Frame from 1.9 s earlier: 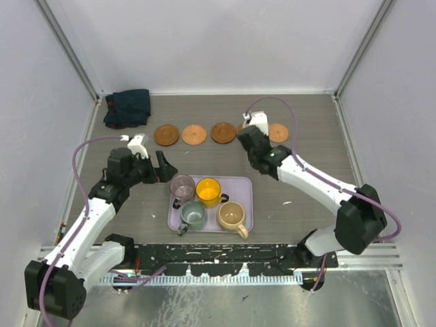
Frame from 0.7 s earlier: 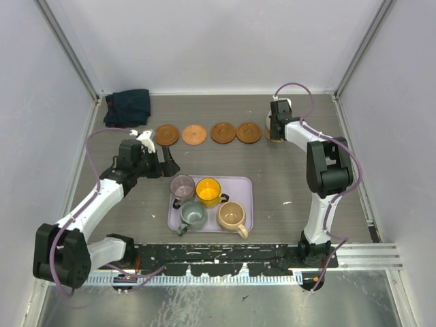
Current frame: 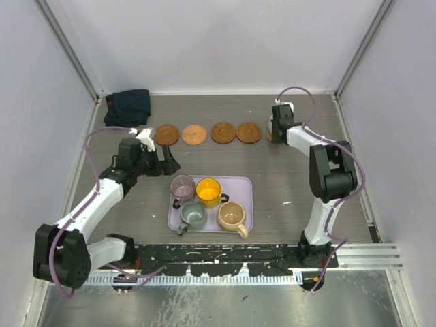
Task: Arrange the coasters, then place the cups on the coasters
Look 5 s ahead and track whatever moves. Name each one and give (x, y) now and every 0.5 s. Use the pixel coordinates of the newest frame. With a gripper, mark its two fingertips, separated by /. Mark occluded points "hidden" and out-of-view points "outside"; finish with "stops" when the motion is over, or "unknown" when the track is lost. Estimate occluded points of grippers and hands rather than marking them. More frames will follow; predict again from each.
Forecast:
robot's right gripper: (278, 140)/(282, 140) (279, 138)/(283, 139) (279, 141)/(283, 141) (278, 142)/(282, 143) (277, 142)/(281, 143) (275, 149)/(284, 151) (274, 143)/(288, 145) (281, 115)/(303, 121) (281, 120)/(305, 126) (293, 106)/(303, 109) (287, 126)/(298, 128)

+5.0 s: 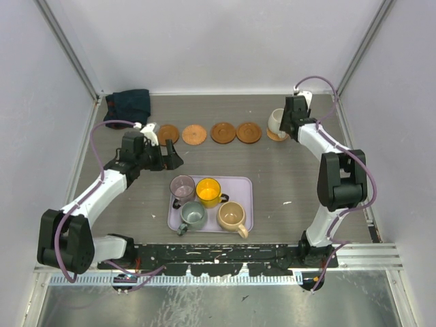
robot's right gripper: (287, 127)/(297, 129) (281, 133)/(292, 134) (277, 130)/(288, 131) (277, 134)/(285, 135) (280, 134)/(283, 134) (281, 138)/(285, 138) (282, 135)/(286, 135) (282, 137)/(285, 138) (282, 136)/(286, 136) (283, 135)/(286, 135) (283, 133)/(287, 133)

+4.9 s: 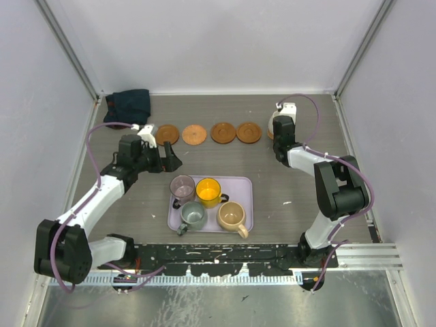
robot's right gripper: (283, 133)/(287, 133) (282, 133)/(286, 134) (280, 136)/(284, 136) (277, 137)/(289, 138) (270, 135)/(292, 137) (276, 115)/(301, 121) (245, 170)/(259, 167) (233, 212)/(248, 202) (232, 230)/(247, 220) (239, 234)/(250, 226) (237, 230)/(242, 227)

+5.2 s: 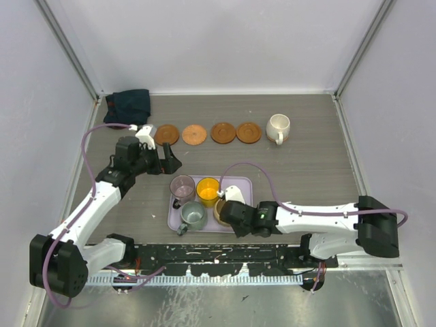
tan mug: (228, 213) (237, 193) (259, 145) (252, 125) (252, 120) (248, 126) stops
robot's right gripper: (235, 228)/(239, 226) (242, 211)/(247, 209) (257, 164)/(262, 163) (254, 141)/(258, 141) (250, 134)/(254, 134) (247, 139)/(251, 138) (248, 139)/(252, 138) (249, 139)/(253, 139) (248, 140)/(252, 139) (245, 139)/(254, 138) (243, 138)/(257, 137)

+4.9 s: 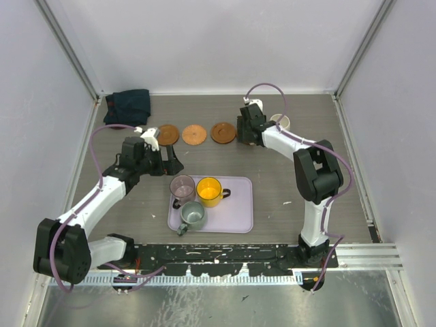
yellow mug: (211, 191) (211, 191) (211, 191) (211, 191) (209, 191) (208, 191) (207, 190) (208, 188) (212, 156) (206, 116) hidden
robot's right gripper: (243, 138)/(257, 137) (235, 144)/(254, 142) (226, 183)/(241, 176) (219, 200)/(231, 189) (219, 202)/(226, 194) (215, 207)/(221, 200) (217, 203)/(219, 200) (219, 202)/(221, 200) (226, 179)/(229, 177) (210, 133)/(213, 132) (223, 129)/(226, 129)

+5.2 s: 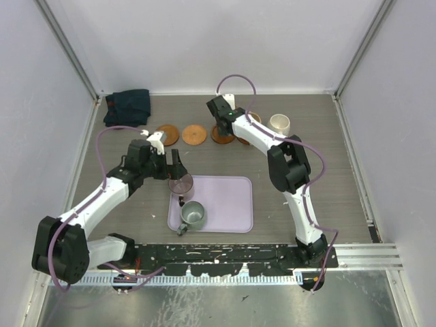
robot's left gripper: (167, 170)/(186, 171) (167, 171)/(187, 172) (167, 171)/(187, 172) (167, 172)/(187, 172) (167, 172)/(187, 172) (167, 172)/(187, 172) (168, 172)/(187, 173) (168, 173)/(187, 174) (168, 173)/(188, 173) (165, 169)/(185, 170) (165, 182)/(187, 186)
robot's right gripper: (225, 134)/(228, 133) (223, 142)/(226, 142) (221, 142)/(224, 142) (219, 145)/(222, 145) (219, 146)/(222, 146) (220, 146)/(224, 145) (217, 140)/(222, 140) (215, 142)/(220, 142) (214, 151)/(225, 150) (214, 153)/(227, 151) (226, 158)/(239, 157)

